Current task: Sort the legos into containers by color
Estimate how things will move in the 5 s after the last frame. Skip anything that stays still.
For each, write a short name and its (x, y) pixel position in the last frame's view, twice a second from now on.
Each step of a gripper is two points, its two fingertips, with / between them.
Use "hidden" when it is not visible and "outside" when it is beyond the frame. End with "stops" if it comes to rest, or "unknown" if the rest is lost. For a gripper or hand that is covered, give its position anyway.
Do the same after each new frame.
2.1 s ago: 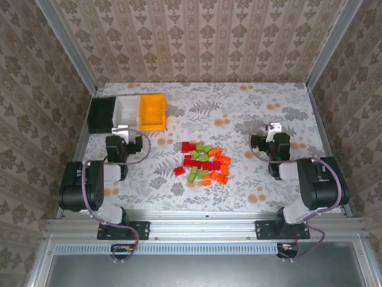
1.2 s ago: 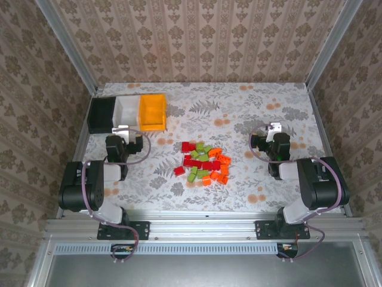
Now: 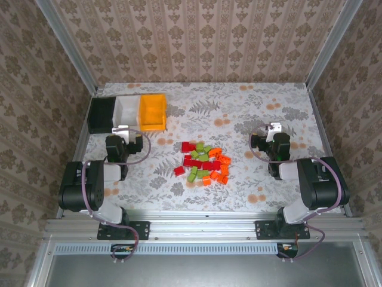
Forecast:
black bin: (101, 115) (101, 115) (101, 115) (101, 115) (101, 115) (111, 115) (143, 117) (149, 117) (156, 118) (161, 117) (167, 116)
white bin: (127, 113) (127, 113) (127, 113) (127, 113) (127, 113) (136, 114) (169, 116) (175, 117) (181, 117) (187, 117) (193, 116)
yellow-orange bin: (153, 112) (153, 112) (153, 112) (153, 112) (153, 112) (162, 114) (195, 115) (201, 116) (208, 117) (213, 117) (219, 116)
robot's left gripper: (117, 136)/(137, 136) (118, 122)/(140, 123) (127, 94)/(145, 88) (156, 100)/(170, 96) (161, 111)/(175, 110) (164, 115)/(177, 114) (208, 120)/(221, 120) (192, 110)/(209, 109) (138, 124)/(155, 117) (146, 127)/(160, 120) (156, 122)/(169, 117)
robot's right gripper: (254, 133)/(274, 133) (254, 133)/(274, 133) (254, 133)/(274, 133) (252, 102)/(275, 104) (254, 119)/(268, 123) (253, 120)/(267, 124) (250, 122)/(264, 126) (230, 124)/(244, 126) (217, 119)/(228, 120) (223, 117)/(229, 118) (228, 113)/(236, 113)

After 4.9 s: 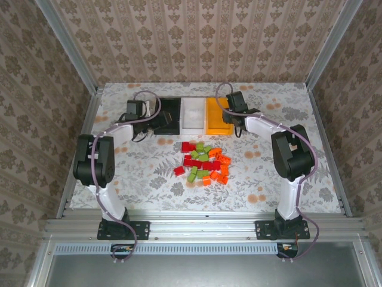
curved orange lego brick: (215, 152) (215, 152) hidden hidden hidden hidden hidden hidden hidden (218, 114) (218, 114)
robot's left gripper: (155, 124)/(169, 119) (146, 126)/(161, 118) (155, 157)/(170, 152) (152, 159)/(166, 155) (152, 161)/(166, 156) (153, 162)/(167, 158) (153, 161)/(167, 156) (168, 153)/(180, 146) (177, 147)/(187, 139) (176, 145)/(185, 139) (166, 155)/(177, 149)
robot's right gripper: (228, 115)/(233, 115) (227, 111)/(242, 110) (210, 152)/(227, 146) (207, 155)/(223, 149) (208, 154)/(221, 149) (210, 149)/(222, 145) (213, 147)/(224, 143) (213, 116)/(224, 113) (215, 112)/(228, 109) (216, 124)/(229, 121) (216, 158)/(233, 156)

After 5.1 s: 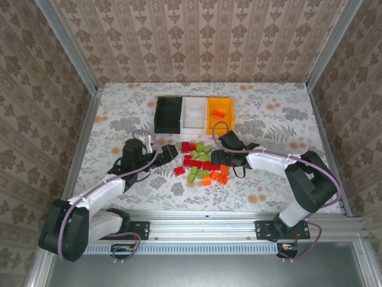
robot's left gripper: (166, 156)/(178, 150) (165, 156)/(177, 151) (164, 156)/(176, 150) (160, 151)/(172, 143) (158, 150)/(169, 140) (159, 147)/(170, 139) (163, 158)/(175, 151) (155, 165)/(168, 158) (154, 167)/(166, 158) (147, 170)/(159, 160) (139, 171)/(149, 157)
robot's right gripper: (215, 159)/(232, 159) (214, 158)/(229, 160) (214, 155)/(226, 157) (214, 116)/(227, 117) (213, 111)/(227, 111) (213, 117)/(225, 116) (206, 148)/(219, 147) (206, 148)/(215, 148) (208, 147)/(213, 147) (209, 142)/(213, 142) (197, 116)/(202, 116)

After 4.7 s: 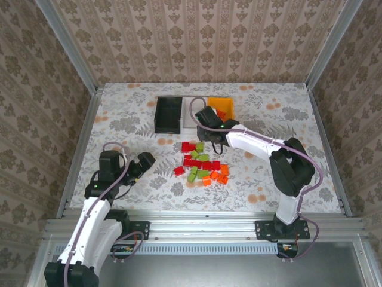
robot's left gripper: (142, 171)/(154, 159) (141, 169)/(150, 154) (144, 158)/(152, 143) (150, 153)/(159, 140) (170, 170)/(183, 161) (166, 171)/(178, 163) (165, 171)/(178, 163) (161, 170)/(174, 162) (159, 172)/(172, 163) (158, 173)/(170, 163) (156, 172)/(168, 162)
robot's right gripper: (203, 132)/(208, 132) (195, 114)/(200, 114) (189, 117)/(195, 116) (190, 119)/(198, 118) (214, 157)/(222, 155) (221, 168)/(230, 167) (224, 168)/(232, 167) (223, 169)/(235, 168) (225, 172)/(235, 171) (227, 171)/(234, 171) (228, 170)/(235, 169)

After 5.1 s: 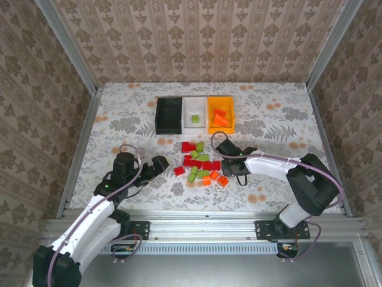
orange lego brick: (223, 181) (223, 181) (223, 181) (223, 181) (223, 181) hidden hidden hidden hidden hidden (218, 124)
robot's left gripper: (156, 172)/(168, 162) (147, 170)/(156, 157) (147, 167)/(155, 156) (146, 170)/(156, 159) (161, 180)/(170, 171) (163, 177)/(172, 169) (163, 177)/(173, 167) (162, 167)/(174, 157) (155, 156)/(164, 144) (160, 163)/(171, 153) (161, 181)/(173, 175)
robot's right gripper: (228, 170)/(235, 169) (226, 136)/(233, 136) (218, 116)/(225, 115) (215, 115)/(225, 114) (215, 170)/(231, 165) (219, 189)/(235, 182) (224, 177)/(232, 175) (226, 151)/(233, 150) (218, 117)/(225, 116) (216, 121)/(226, 119) (198, 168)/(205, 165)

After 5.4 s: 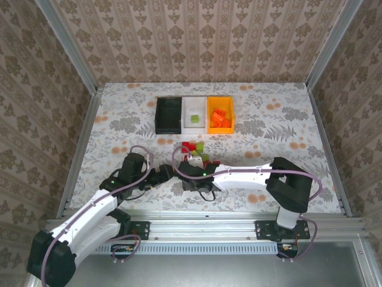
robot's left gripper: (159, 180)/(173, 173) (158, 178)/(173, 171) (157, 178)/(172, 170) (160, 178)/(174, 170) (157, 178)/(173, 175) (163, 173)/(179, 174) (168, 173)/(183, 179) (170, 172)/(181, 176) (169, 170)/(181, 173) (170, 168)/(177, 170) (171, 155)/(177, 157)
robot's right gripper: (188, 182)/(198, 180) (183, 177)/(194, 176) (188, 174)/(193, 174) (192, 140)/(198, 139) (192, 116)/(197, 115) (190, 118)/(198, 117) (208, 127)/(219, 127) (216, 141)/(227, 140) (217, 144)/(228, 143) stops

